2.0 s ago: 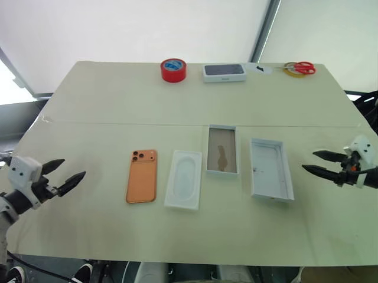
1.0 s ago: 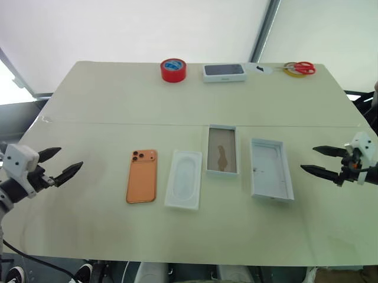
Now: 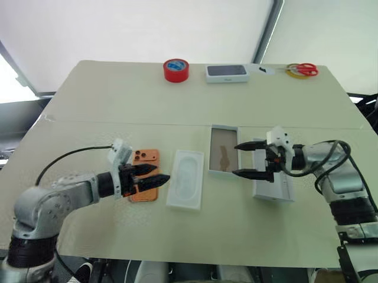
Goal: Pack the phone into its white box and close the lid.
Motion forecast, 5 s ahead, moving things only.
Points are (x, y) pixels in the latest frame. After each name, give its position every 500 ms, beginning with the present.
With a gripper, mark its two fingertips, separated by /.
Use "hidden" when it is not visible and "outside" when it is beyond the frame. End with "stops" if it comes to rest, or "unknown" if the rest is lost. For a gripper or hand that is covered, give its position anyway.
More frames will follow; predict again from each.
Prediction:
white insert tray: (184, 179) (184, 179) (185, 179) (186, 180) (181, 170) (177, 148) (184, 140) (197, 152) (204, 159) (203, 158) (199, 158)
white box base: (223, 151) (223, 151) (223, 151) (223, 151) (224, 151) (221, 154) (212, 157) (207, 159) (206, 159) stops
left gripper: (157, 167)/(170, 177) (177, 168)/(183, 171) (184, 168)/(186, 169) (180, 169)/(181, 170) (172, 161)/(173, 161) (166, 140)/(167, 141) (171, 131)/(172, 132) (185, 142)/(186, 143) (194, 147)/(194, 148) (197, 139)/(198, 140) (147, 147)/(160, 155)
right gripper: (234, 147)/(232, 172) (236, 149)/(234, 174) (237, 150)/(234, 175) (237, 149)/(234, 174) (228, 155)/(226, 179) (214, 170)/(213, 184) (218, 172)/(216, 178) (235, 156)/(233, 169) (238, 149)/(235, 165) (232, 151)/(229, 166) (209, 147)/(209, 148)

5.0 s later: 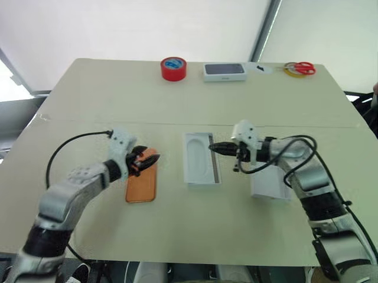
orange phone: (142, 176) (142, 176) (142, 176) (142, 176) (142, 176) (142, 176) (142, 176) (145, 174) (148, 171) stops
white insert tray: (199, 158) (201, 158) (203, 159) (204, 158) (208, 158) stops
left gripper: (147, 147)/(160, 155) (124, 145)/(136, 157) (126, 147)/(138, 159) (127, 145)/(140, 157) (127, 147)/(138, 158) (117, 157)/(121, 158) (120, 169)/(122, 167) (134, 167)/(138, 165) (143, 165)/(149, 161) (148, 166)/(155, 162) (152, 169)/(159, 165)
right gripper: (209, 147)/(209, 148) (201, 158)/(202, 159) (204, 157)/(204, 159) (199, 160)/(199, 161) (206, 157)/(206, 158) (194, 145)/(195, 146) (170, 161)/(171, 163) (161, 166)/(162, 167) stops

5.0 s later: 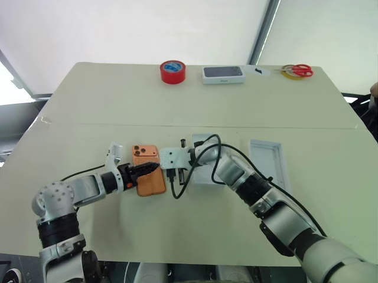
orange phone: (148, 170) (148, 166) (143, 161) (151, 163) (151, 160) (151, 160) (149, 152) (150, 146) (180, 152) (189, 157) (190, 159)
white insert tray: (208, 158) (208, 158) (208, 158) (208, 158) (208, 158) (204, 157) (196, 154) (191, 161) stops
white box base: (209, 159) (209, 159) (209, 159) (209, 159) (209, 159) (204, 158) (196, 156) (191, 162) stops
left gripper: (152, 169)/(159, 165) (156, 167)/(158, 166) (151, 162)/(152, 160) (159, 164)/(161, 163) (159, 161)/(161, 160) (159, 161)/(161, 160) (158, 153)/(159, 152) (159, 149)/(160, 147) (187, 154)/(188, 153) (196, 157)/(203, 155) (191, 156)/(199, 153)
right gripper: (162, 164)/(162, 165) (162, 164)/(162, 165) (157, 151)/(156, 162) (193, 172)/(196, 189) (198, 179)/(201, 190) (198, 181)/(199, 187) (187, 176)/(187, 180) (176, 176)/(175, 193) (211, 137)/(206, 156) stops

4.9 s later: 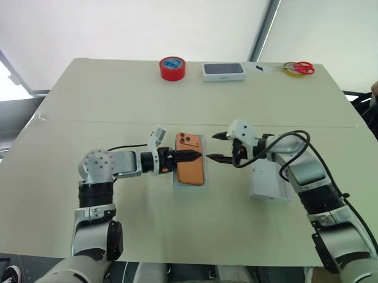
orange phone: (190, 159) (190, 160) (190, 160) (210, 161) (224, 171) (231, 180) (234, 180) stops
white box base: (191, 162) (191, 162) (191, 162) (210, 163) (224, 173) (232, 182) (235, 182) stops
white box lid with phone picture: (272, 170) (272, 170) (272, 170) (276, 172) (281, 173) (283, 173) (284, 173) stops
left gripper: (194, 157)/(202, 154) (182, 151)/(186, 149) (153, 147)/(154, 148) (188, 153)/(189, 154) (207, 168)/(208, 169) (211, 176)/(212, 177) (212, 171)/(213, 172) (201, 169)/(202, 170) (176, 157)/(177, 160) (166, 153)/(171, 167) (164, 158)/(169, 175)
right gripper: (211, 137)/(206, 156) (209, 137)/(203, 156) (210, 146)/(210, 148) (226, 159)/(226, 161) (239, 169)/(239, 171) (248, 179)/(249, 181) (253, 184)/(253, 186) (257, 182)/(257, 184) (267, 171)/(265, 174) (272, 157)/(261, 167) (268, 160)/(259, 169)

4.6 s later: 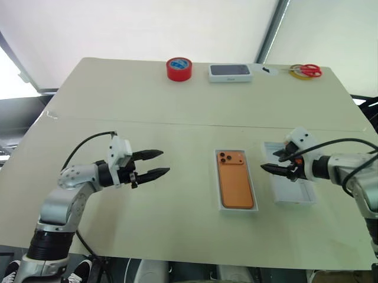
white box lid with phone picture: (287, 173) (286, 173) (286, 172) (284, 171) (281, 168) (260, 144) (209, 148) (206, 164) (205, 173) (227, 175) (227, 181)
left gripper: (164, 152)/(170, 169) (164, 159)/(169, 177) (164, 166)/(168, 185) (163, 167)/(167, 196) (164, 170)/(167, 199) (164, 162)/(169, 191) (166, 166)/(167, 167) (180, 168)/(181, 169) (197, 172)/(197, 173) (214, 163)/(215, 165) (200, 176)/(201, 177)
right gripper: (273, 154)/(260, 166) (267, 161)/(259, 170) (261, 169)/(257, 173) (257, 173)/(257, 175) (261, 169)/(260, 171) (247, 140)/(246, 142) (204, 144)/(203, 145) (201, 160)/(200, 161) (201, 167)/(201, 169) (246, 153)/(245, 154) (250, 154)/(249, 156)

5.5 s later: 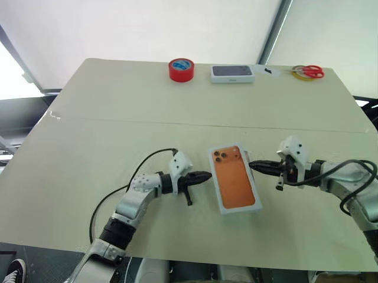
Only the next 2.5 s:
left gripper: (211, 174)/(212, 175) (215, 172)/(215, 173) (218, 169)/(219, 171) (216, 158)/(216, 160) (224, 156)/(225, 157) (166, 147)/(178, 160)
right gripper: (249, 164)/(249, 165) (252, 166)/(252, 168) (256, 168)/(256, 170) (258, 161)/(258, 163) (248, 185)/(248, 186) (247, 161)/(243, 171)

